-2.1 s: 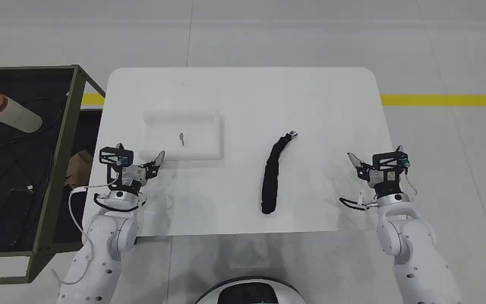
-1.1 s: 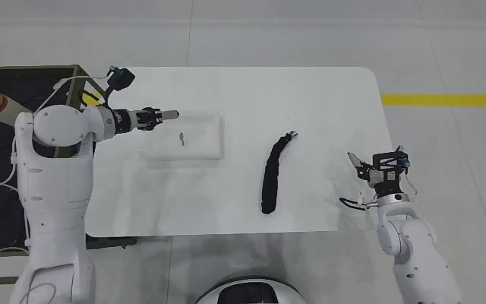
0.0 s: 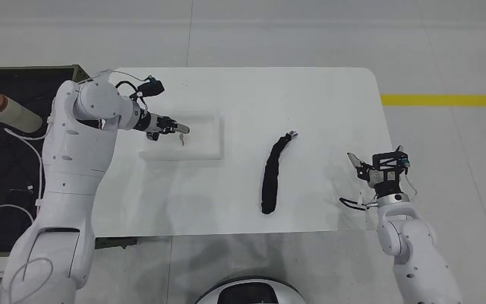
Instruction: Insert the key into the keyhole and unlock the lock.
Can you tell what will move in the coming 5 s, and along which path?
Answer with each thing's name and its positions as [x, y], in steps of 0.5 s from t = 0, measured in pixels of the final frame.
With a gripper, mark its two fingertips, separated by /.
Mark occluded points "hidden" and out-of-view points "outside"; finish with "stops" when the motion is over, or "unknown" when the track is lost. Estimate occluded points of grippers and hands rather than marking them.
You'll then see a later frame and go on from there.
small silver key: [181, 139] [181, 139] [181, 139] [182, 136] [180, 132] [181, 128] [185, 123] stops
robot's left gripper: [156, 132]/[190, 130] [167, 130]/[196, 133] [174, 135]/[191, 138] [180, 135]/[180, 135] [182, 125]/[182, 126] [181, 118]/[182, 118] stops
robot's right gripper: [347, 154]/[397, 148] [347, 154]/[397, 148] [347, 154]/[397, 148] [347, 154]/[397, 148] [347, 154]/[397, 148] [347, 154]/[397, 148] [347, 154]/[397, 148] [347, 154]/[397, 148] [323, 150]/[368, 145] [265, 154]/[308, 148] [267, 150]/[295, 146]

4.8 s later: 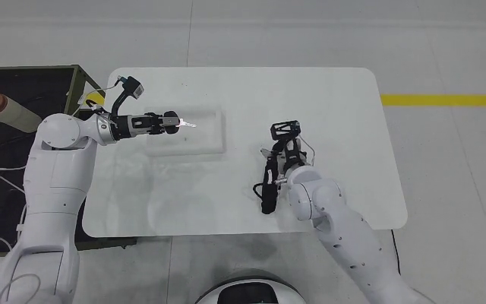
black sleeved chain lock: [274, 173] [275, 171] [287, 169] [294, 167] [294, 168] [295, 168] [295, 168] [294, 167] [293, 170] [291, 184] [292, 187]
robot's right gripper: [260, 152]/[298, 146] [279, 148]/[286, 147] [315, 146]/[316, 146] [295, 143]/[337, 146] [277, 150]/[319, 158] [278, 142]/[317, 151] [277, 131]/[305, 152] [284, 129]/[315, 152] [297, 143]/[299, 144] [276, 166]/[277, 166] [273, 165]/[294, 168]

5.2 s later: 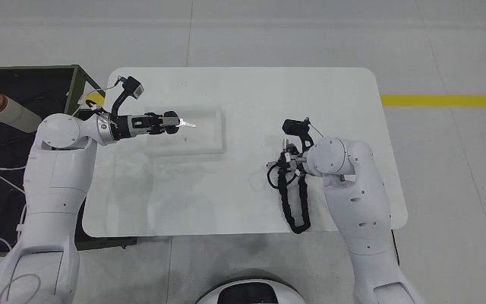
black sleeved chain lock: [293, 188] [293, 188] [293, 188] [293, 190] [294, 192] [294, 192] [293, 189] [289, 185] [281, 166] [273, 146] [271, 147]
robot's right gripper: [266, 166]/[298, 168] [263, 164]/[292, 164] [272, 158]/[287, 159] [280, 158]/[281, 158] [280, 163]/[282, 163] [275, 165]/[288, 165] [279, 158]/[280, 158] [279, 153]/[280, 153] [273, 126]/[274, 126] stops

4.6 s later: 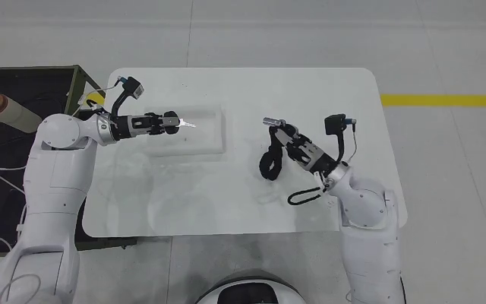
small silver key: [186, 124] [186, 124] [186, 124] [186, 124] [186, 124] [191, 121] [198, 116] stops
black sleeved chain lock: [273, 149] [270, 147] [270, 149] [271, 155] [272, 161] [268, 155] [260, 141] [262, 136] [271, 132] stops
robot's left gripper: [181, 120]/[181, 120] [181, 120]/[181, 120] [181, 120]/[181, 120] [181, 120]/[181, 120] [181, 120]/[181, 120] [182, 116]/[182, 116] [190, 114]/[190, 114] [184, 113]/[184, 113] [190, 118]/[189, 118] stops
robot's right gripper: [275, 131]/[276, 131] [274, 124]/[274, 124] [267, 140]/[267, 140] [262, 148]/[262, 148] [274, 140]/[275, 139] [272, 142]/[272, 141] [259, 126]/[260, 126] [270, 123]/[271, 123] [273, 119]/[273, 118] stops

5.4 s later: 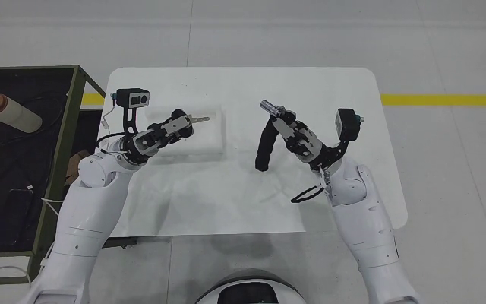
small silver key: [197, 119] [197, 119] [197, 119] [197, 119] [204, 124] [223, 139] [218, 135] [217, 136] [217, 139] [217, 142] [216, 144]
black sleeved chain lock: [270, 135] [266, 145] [278, 144] [274, 136] [266, 133] [254, 150] [254, 146] [244, 153] [245, 155] [247, 157] [248, 159]
robot's left gripper: [190, 118]/[189, 118] [190, 118]/[189, 118] [190, 118]/[189, 118] [190, 118]/[189, 118] [190, 118]/[189, 118] [214, 136]/[214, 137] [206, 132]/[206, 133] [208, 135]/[208, 136] [204, 134]/[204, 135] [203, 136]/[203, 137] [208, 143]/[208, 143]
robot's right gripper: [273, 119]/[273, 118] [261, 131]/[261, 130] [271, 130]/[271, 129] [279, 122]/[279, 121] [285, 113]/[286, 112] [261, 136]/[262, 135] [259, 142]/[260, 141] [251, 145]/[251, 144] [256, 139]/[256, 138] [265, 146]/[266, 145] [256, 149]/[257, 148]

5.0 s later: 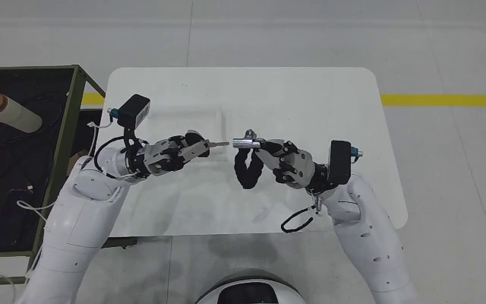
small silver key: [216, 144] [213, 146] [213, 146] [213, 147] [217, 149] [220, 151] [222, 151] [224, 149] [230, 146] [244, 141] [260, 136]
black sleeved chain lock: [248, 159] [247, 160] [244, 162] [242, 163] [241, 164] [240, 164] [240, 164] [241, 162] [245, 161] [252, 161] [259, 162]
robot's left gripper: [208, 143]/[208, 143] [204, 145]/[204, 145] [203, 145]/[203, 145] [204, 145]/[204, 146] [209, 148]/[209, 148] [213, 150]/[213, 151] [222, 157]/[222, 158] [222, 148]/[222, 149] [226, 144]/[226, 145] [236, 145]/[236, 146] [139, 94]/[181, 139]
robot's right gripper: [256, 149]/[257, 148] [252, 148]/[253, 147] [247, 151]/[248, 150] [245, 152]/[246, 151] [243, 153]/[243, 152] [242, 154]/[242, 153] [243, 152]/[243, 151] [245, 146]/[245, 145] [249, 145]/[249, 144] [263, 149]/[264, 148] [278, 138]/[279, 138]

